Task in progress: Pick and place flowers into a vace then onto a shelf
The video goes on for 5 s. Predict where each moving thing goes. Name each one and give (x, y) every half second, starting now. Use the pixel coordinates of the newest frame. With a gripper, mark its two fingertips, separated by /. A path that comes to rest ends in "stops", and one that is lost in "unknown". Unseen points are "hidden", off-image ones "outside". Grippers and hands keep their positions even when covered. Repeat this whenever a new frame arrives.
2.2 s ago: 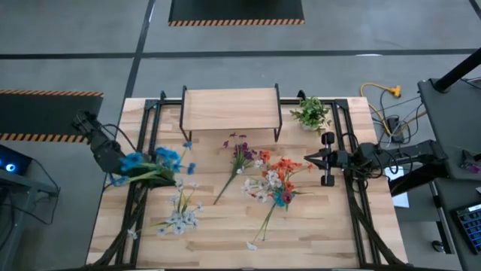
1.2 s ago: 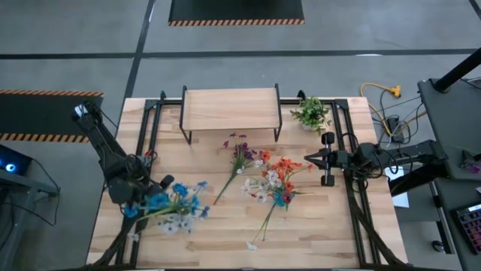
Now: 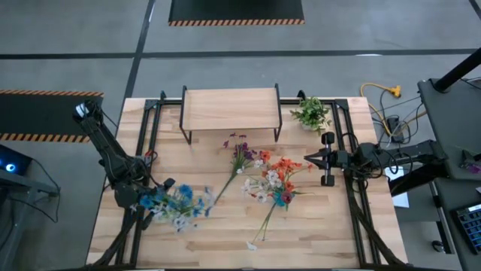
blue flower bunch: (174, 202) (167, 216) (167, 215) (169, 211) (172, 211) stops
robot's left gripper: (179, 215)/(178, 217) (175, 216)/(171, 223) (167, 206)/(163, 212) (170, 186)/(167, 194) (167, 199)/(165, 205) (162, 193)/(162, 199) (150, 186)/(152, 191) (146, 180)/(149, 184) (162, 150)/(164, 155) (162, 141)/(165, 148) (191, 177)/(190, 187)

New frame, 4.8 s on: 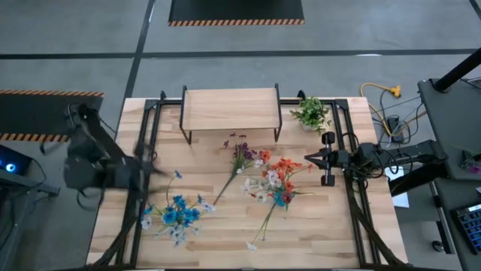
robot's left gripper: (176, 179)/(175, 189) (210, 142)/(211, 152) (234, 123)/(237, 130) (235, 129)/(239, 135) (231, 141)/(235, 146) (231, 154)/(235, 161) (229, 158)/(235, 166) (232, 164)/(237, 172) (230, 167)/(236, 174) stops

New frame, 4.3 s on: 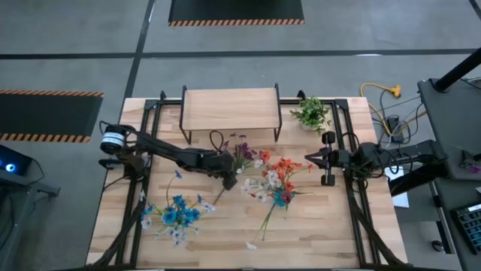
purple flower bunch: (236, 163) (236, 163) (236, 163) (236, 163) (236, 162) (236, 162) (235, 162) (234, 161) (229, 154) (216, 145) (204, 139)
robot's left gripper: (229, 168)/(235, 175) (233, 169)/(238, 176) (231, 169)/(236, 176) (230, 169)/(235, 176) (230, 170)/(234, 175) (230, 173)/(230, 174) (229, 175)/(229, 175) (230, 172)/(230, 172) (226, 166)/(226, 166) (215, 151)/(215, 151) (196, 149)/(196, 149)

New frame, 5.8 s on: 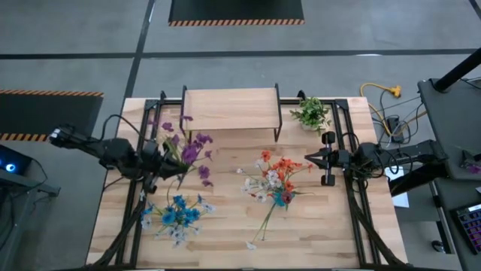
blue flower bunch: (174, 211) (174, 211) (174, 212) (173, 212) (172, 215) (172, 218) (171, 224) (172, 221) stops
white flower bunch: (175, 221) (175, 221) (175, 221) (175, 222) (176, 223) (177, 225) (175, 231) stops
purple flower bunch: (185, 153) (184, 165) (184, 175) (186, 178) (181, 188) (177, 195) (178, 202) (175, 199) (169, 202) stops
robot's left gripper: (185, 167)/(185, 167) (187, 182)/(187, 182) (186, 187)/(185, 187) (191, 190)/(191, 191) (182, 200)/(182, 200) (180, 202)/(179, 203) (182, 209)/(182, 209) (180, 205)/(180, 205) (175, 209)/(175, 210) (175, 206)/(175, 207) (180, 211)/(179, 211)

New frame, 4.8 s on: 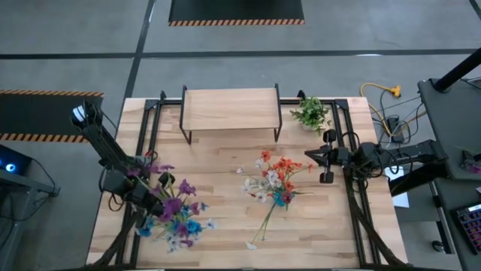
blue flower bunch: (173, 221) (174, 218) (172, 212) (182, 195) (185, 189) (187, 191) (189, 190) (190, 187) stops
white flower bunch: (174, 231) (172, 225) (172, 217) (183, 199) (188, 193) stops
purple flower bunch: (168, 202) (171, 206) (176, 199) (184, 181) (188, 173) (193, 171) (195, 167) (192, 163) stops
robot's left gripper: (177, 209)/(177, 209) (182, 209)/(182, 210) (183, 205)/(183, 205) (190, 187)/(190, 187) (193, 179)/(193, 181) (194, 175)/(194, 185) (188, 170)/(188, 180) (184, 168)/(183, 178) (175, 166)/(172, 176) (173, 156)/(173, 168) (162, 139)/(163, 147)

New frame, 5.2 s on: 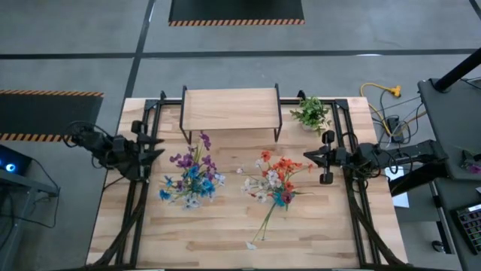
robot's left gripper: (167, 144)/(167, 152) (169, 145)/(168, 158) (163, 160)/(164, 172) (171, 178)/(173, 190) (180, 182)/(181, 195) (180, 183)/(180, 196) (159, 178)/(162, 189) (150, 184)/(156, 193) (147, 200)/(152, 210) (170, 202)/(174, 213) (181, 195)/(184, 207)

